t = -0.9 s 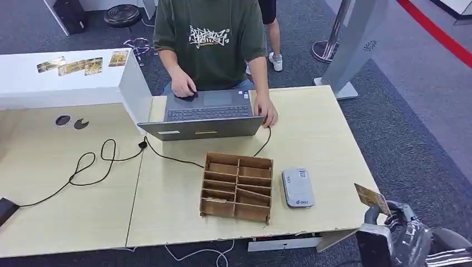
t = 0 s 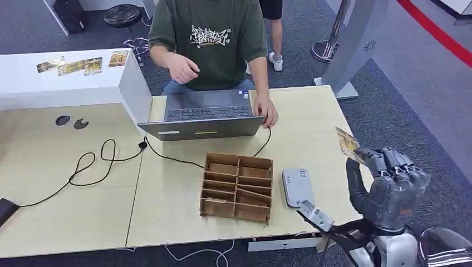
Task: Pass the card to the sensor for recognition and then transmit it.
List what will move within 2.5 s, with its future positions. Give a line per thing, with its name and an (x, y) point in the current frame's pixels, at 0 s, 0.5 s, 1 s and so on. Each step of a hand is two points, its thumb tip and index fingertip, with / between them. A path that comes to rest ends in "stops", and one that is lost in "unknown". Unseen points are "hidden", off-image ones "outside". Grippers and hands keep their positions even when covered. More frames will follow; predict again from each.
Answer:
gold printed card: (352, 146) (336, 103) (245, 76) (222, 56) (226, 54) (235, 61)
right robot hand: (352, 159)/(358, 152) (336, 116)/(341, 105) (252, 86)/(251, 74) (230, 61)/(227, 49) (238, 58)/(234, 44) (246, 66)/(243, 52)
human hand on the left: (199, 71)/(197, 76) (218, 55)/(216, 63) (234, 60)/(232, 80) (217, 55)/(220, 64) (223, 53)/(224, 61) (232, 59)/(231, 67)

